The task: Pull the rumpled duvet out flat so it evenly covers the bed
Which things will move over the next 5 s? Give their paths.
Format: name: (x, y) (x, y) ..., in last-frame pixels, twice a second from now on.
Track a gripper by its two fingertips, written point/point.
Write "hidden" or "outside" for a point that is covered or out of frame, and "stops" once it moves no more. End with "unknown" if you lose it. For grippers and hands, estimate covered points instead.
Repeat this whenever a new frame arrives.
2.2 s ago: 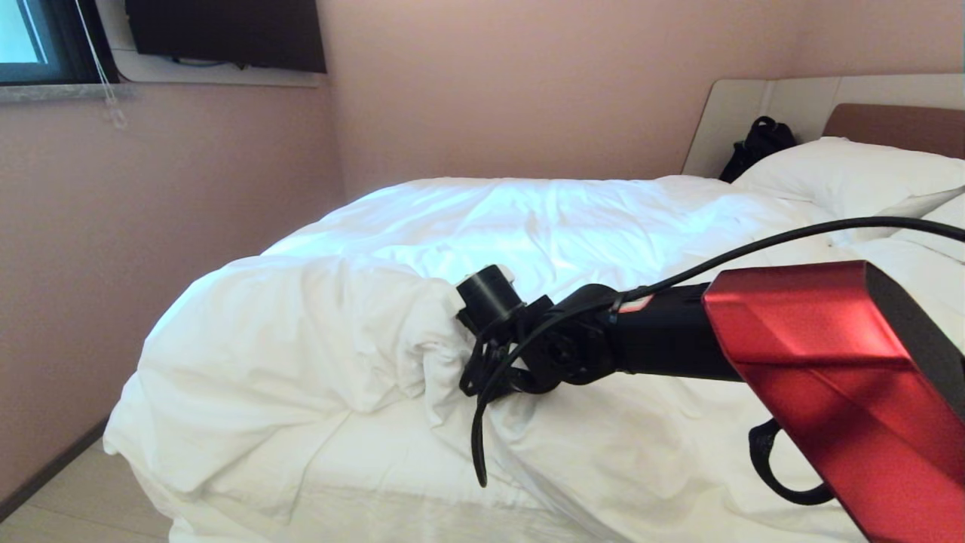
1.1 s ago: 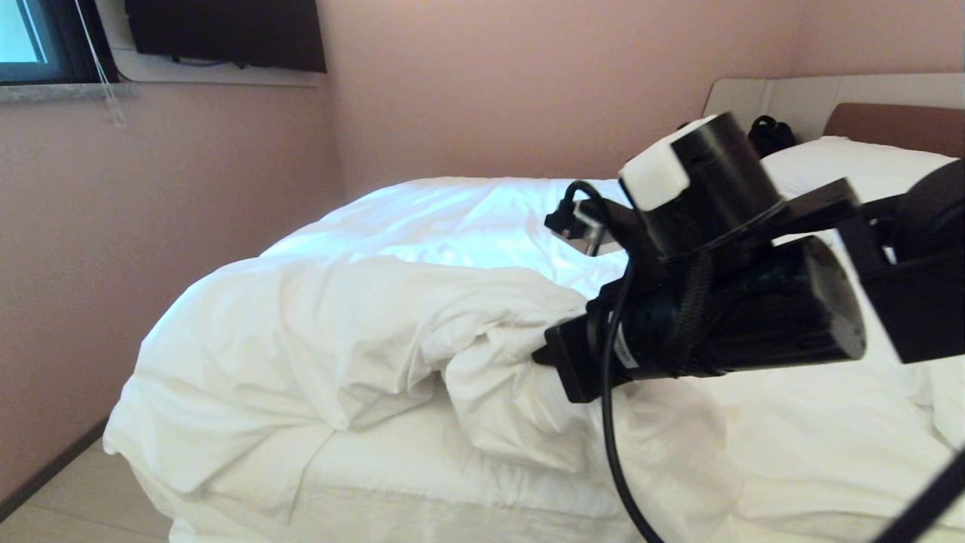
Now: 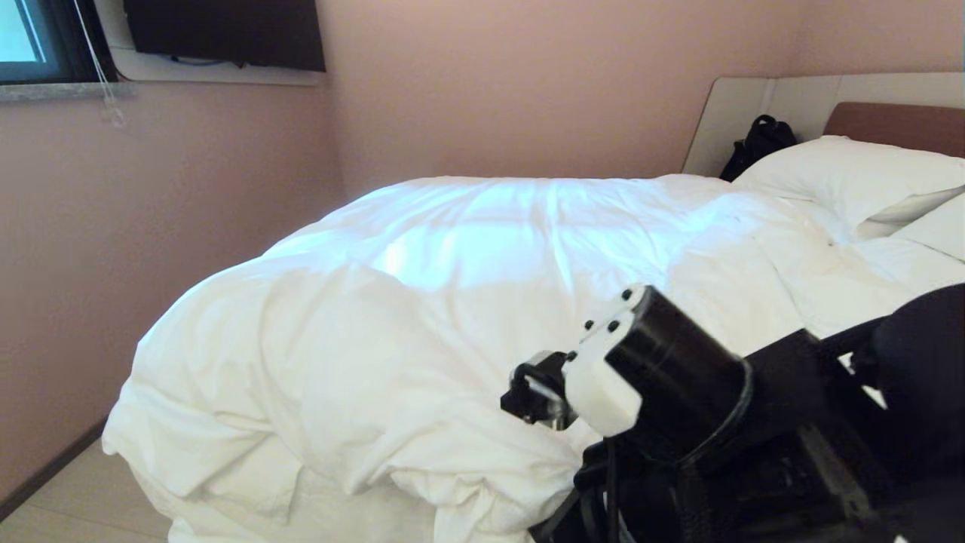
robot's right gripper: (523, 541)/(528, 537) outside outside/(568, 478) (679, 315)/(731, 309) (931, 290)/(932, 290) outside outside outside outside outside outside

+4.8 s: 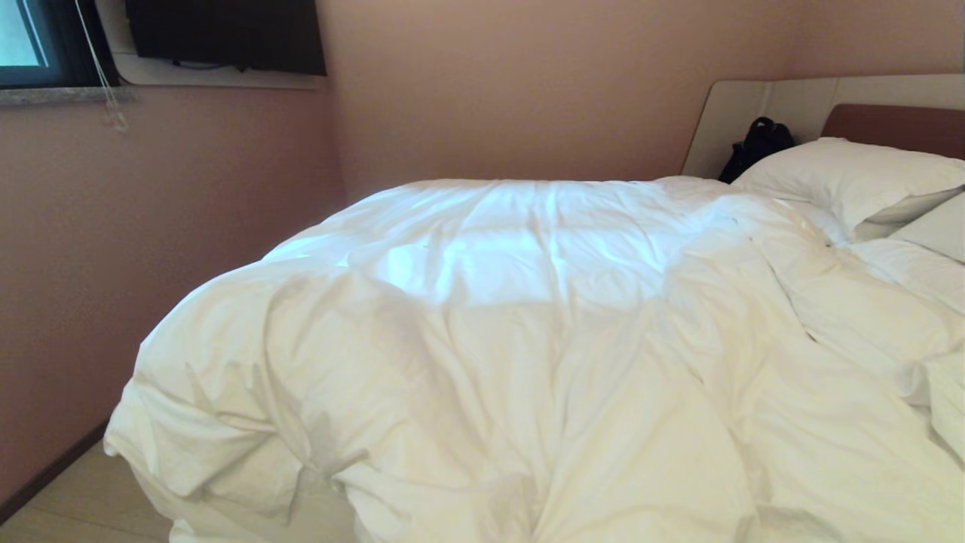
white duvet: (517, 365) (517, 365) (519, 365) (513, 365) (507, 365) (500, 365) (474, 365) (446, 365) (439, 365) (447, 357) (443, 356)

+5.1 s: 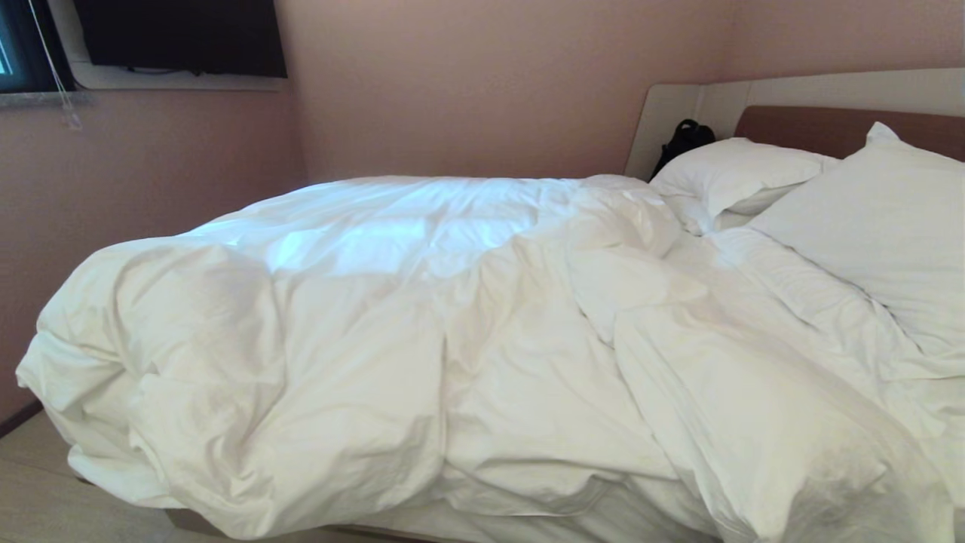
white duvet: (442, 356) (414, 356) stops
robot's right gripper: outside outside outside outside outside (926, 420)/(926, 420) (820, 237)/(820, 237) (798, 251)/(798, 251) (768, 321)/(770, 322) (758, 346)/(780, 350) (759, 367)/(780, 368)

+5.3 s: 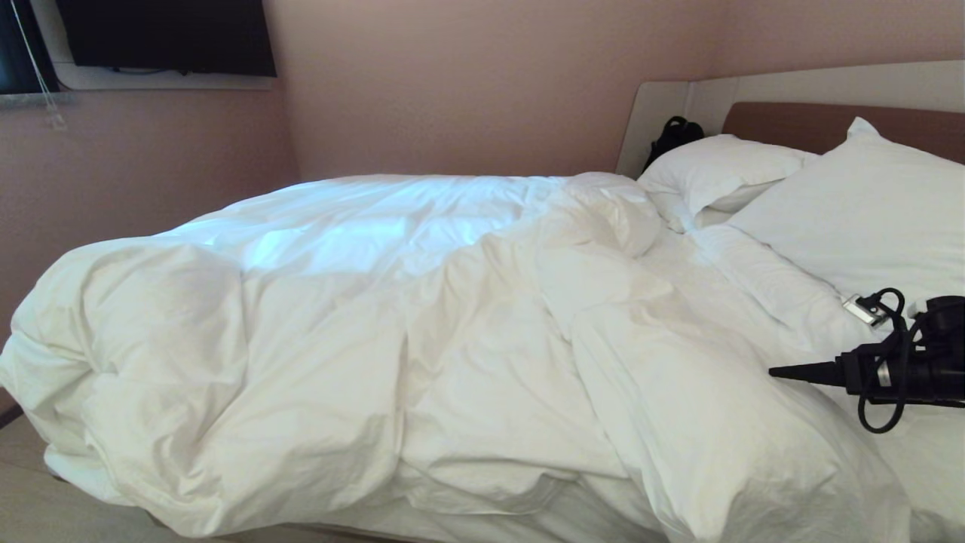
white duvet: (412, 356) (412, 356) (412, 356) (413, 356) (415, 356) (417, 356) (430, 358) (449, 361) (467, 363) stops
robot's right gripper: (757, 366)/(773, 368) (744, 375)/(756, 376) (756, 390)/(766, 388) (765, 399)/(768, 393) (764, 404)/(765, 397) (769, 392)/(769, 392) (801, 345)/(801, 345) (886, 272)/(886, 272) outside outside outside

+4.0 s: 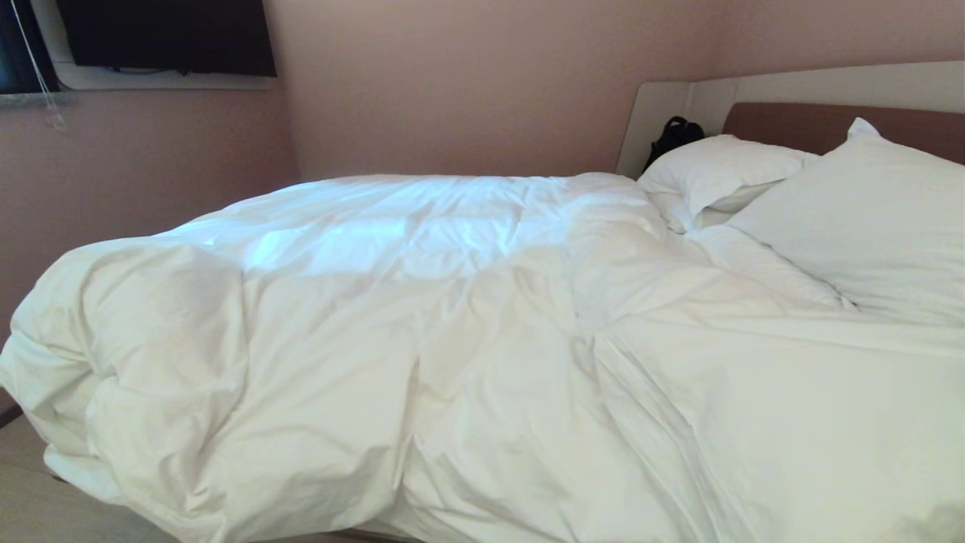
white duvet: (467, 363) (465, 365) (462, 366) (459, 366) (446, 365) (433, 363) stops
robot's right gripper: outside outside outside outside outside outside (865, 271)/(915, 275) (703, 243)/(703, 243) (650, 299)/(659, 298) (625, 323)/(673, 320) (595, 354)/(661, 347)

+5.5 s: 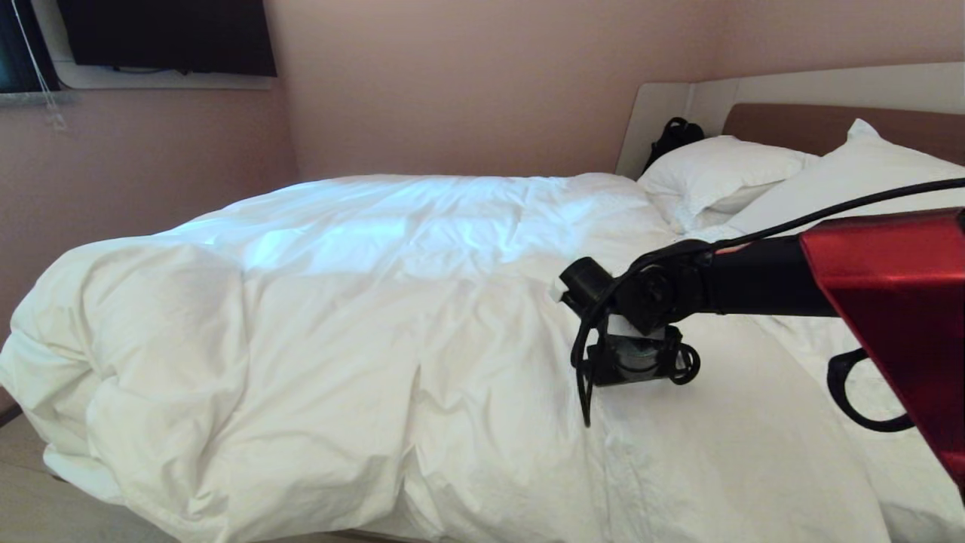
robot's right gripper: (592, 373)/(660, 361) (593, 375)/(659, 364) (619, 371)/(655, 366) (647, 357)/(647, 357) (655, 336)/(655, 336) (630, 320)/(630, 320) (584, 322)/(584, 322) (576, 329)/(588, 332) (575, 315)/(619, 327) (607, 314)/(609, 315) (587, 321)/(587, 321)

